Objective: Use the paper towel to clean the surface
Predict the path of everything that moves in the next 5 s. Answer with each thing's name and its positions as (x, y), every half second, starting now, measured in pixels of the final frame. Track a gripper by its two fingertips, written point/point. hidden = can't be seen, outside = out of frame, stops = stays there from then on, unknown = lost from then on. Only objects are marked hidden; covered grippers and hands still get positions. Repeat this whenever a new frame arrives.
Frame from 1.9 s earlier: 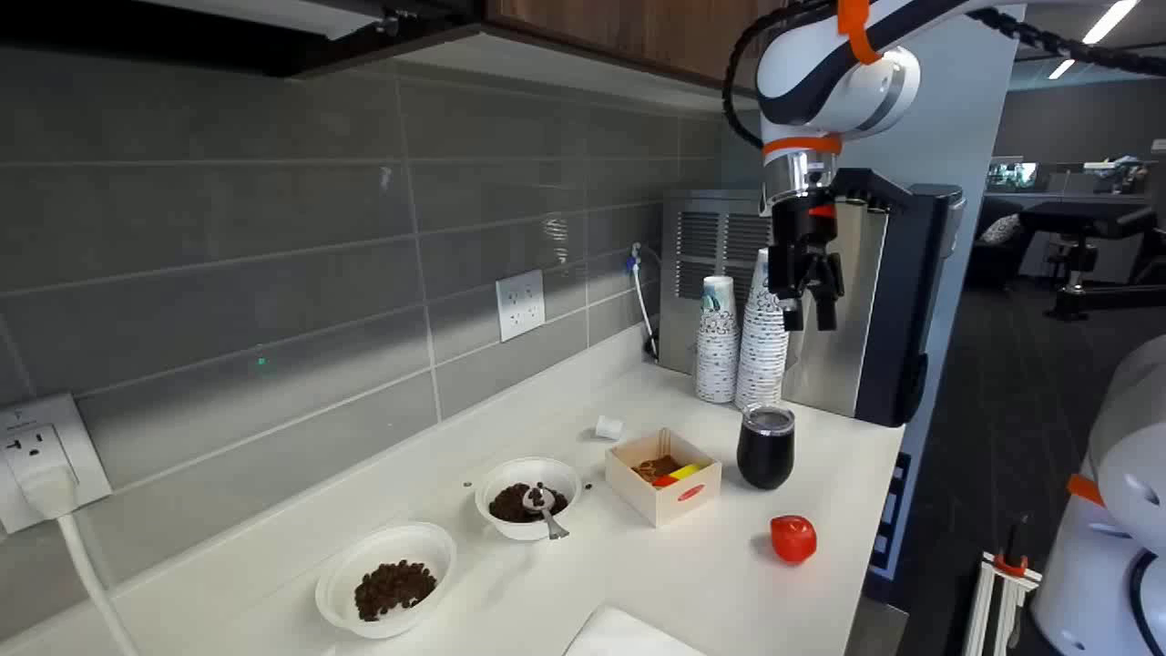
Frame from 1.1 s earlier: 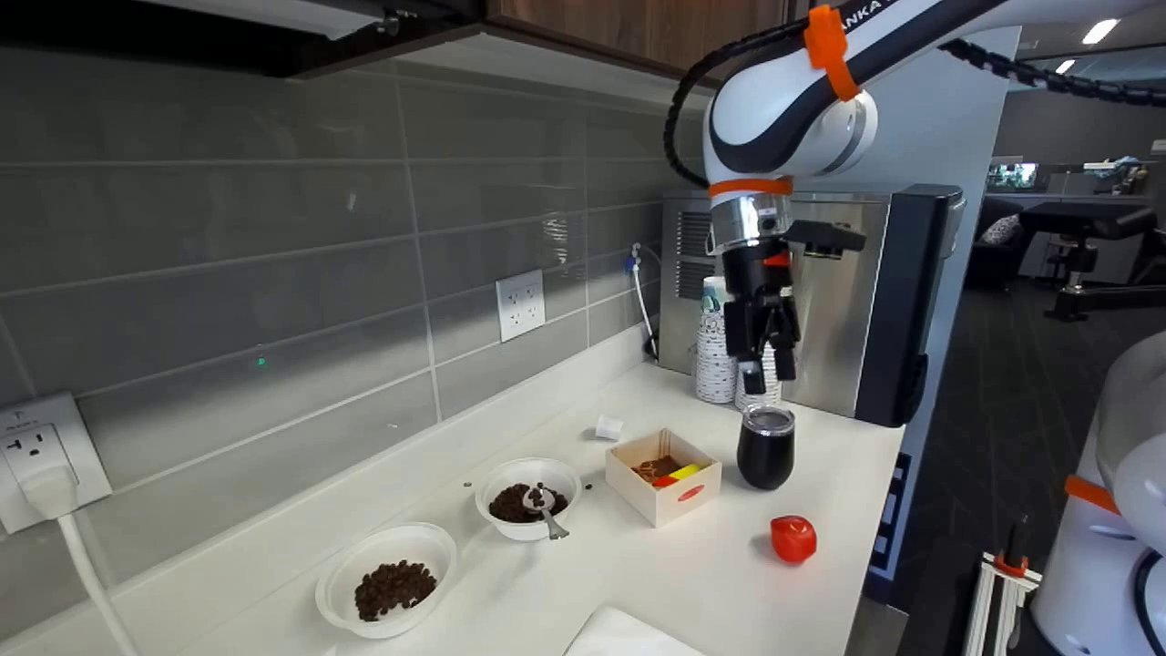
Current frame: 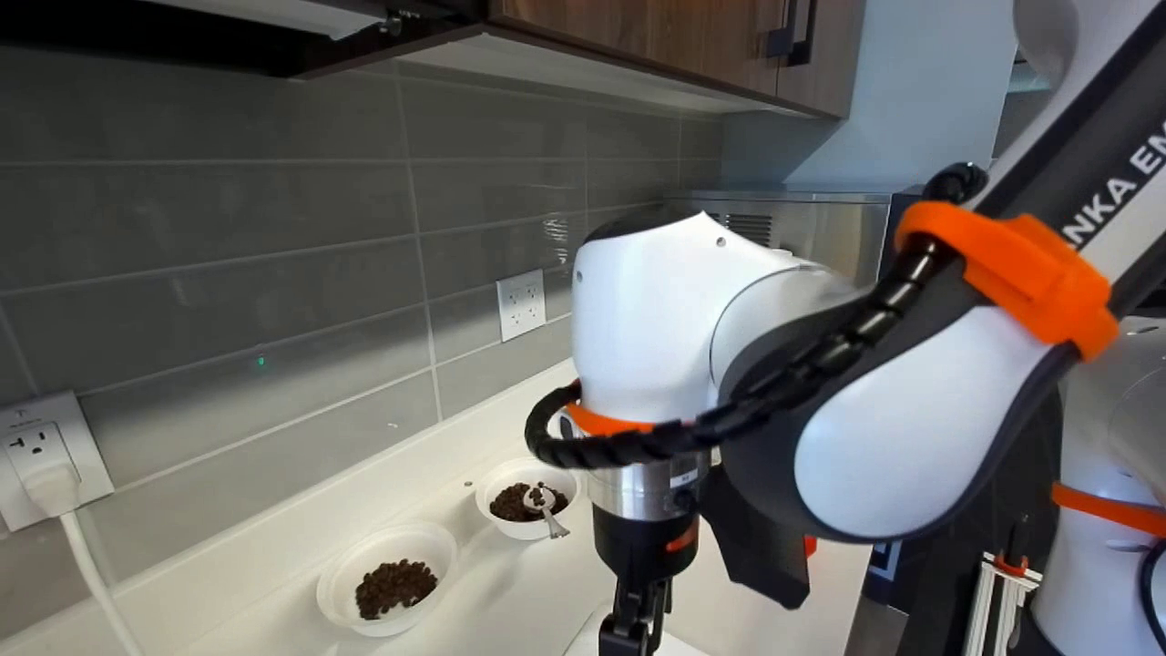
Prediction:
white paper towel: (625, 641) hidden hidden hidden hidden hidden hidden hidden hidden (540, 625) hidden
gripper: (659, 605)/outside outside outside outside outside outside outside outside outside (577, 644)/(575, 647) outside

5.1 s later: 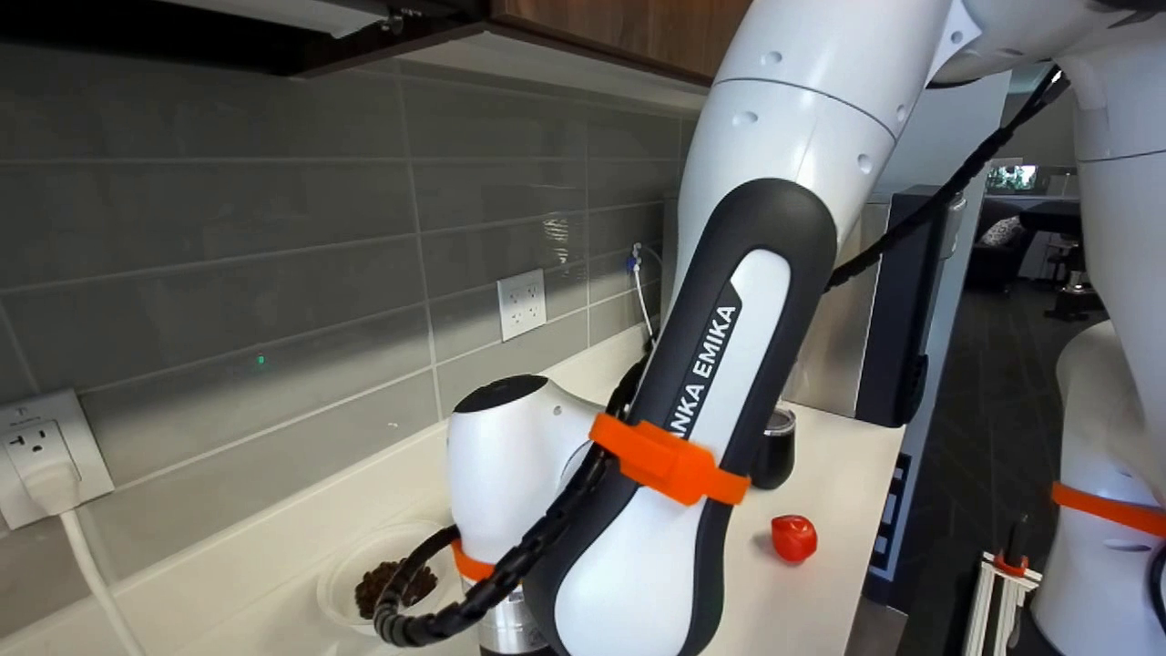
white paper towel: hidden hidden (570, 635) (607, 624) (594, 641) hidden hidden (649, 623) hidden hidden (701, 636)
gripper: outside outside outside (649, 641)/(648, 644) outside outside outside (688, 636)/(687, 639) outside outside outside

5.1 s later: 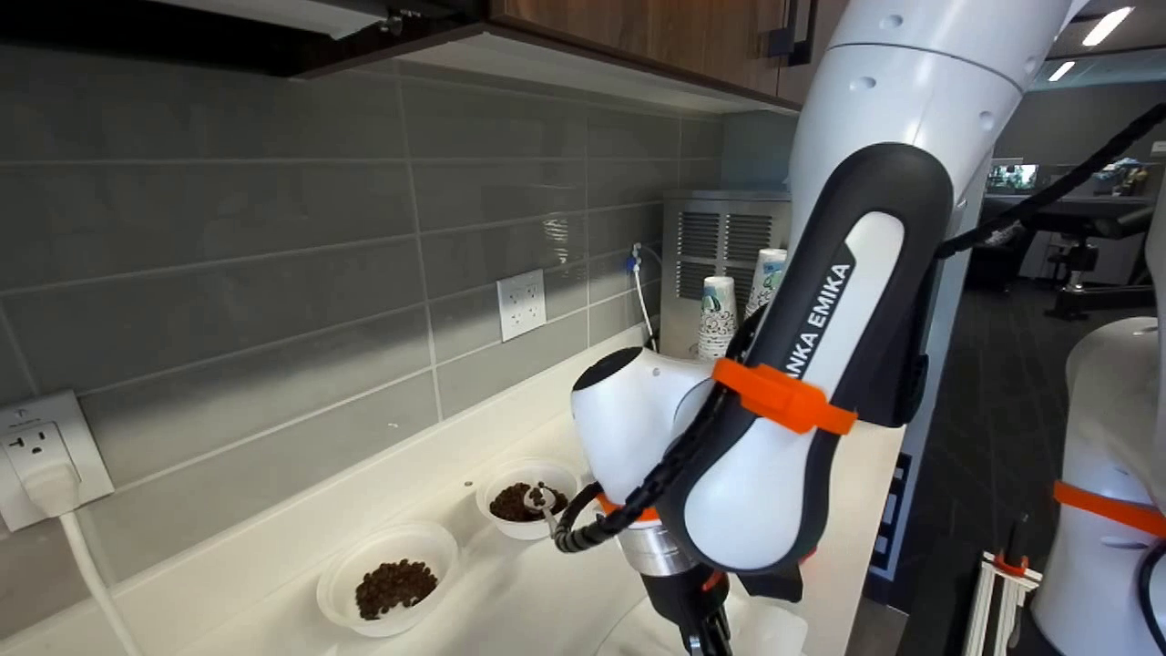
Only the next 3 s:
white paper towel: (701, 636) (720, 626) (678, 642) (579, 645) (492, 646) (476, 648) (494, 645)
gripper: outside outside outside outside outside outside (483, 634)/outside

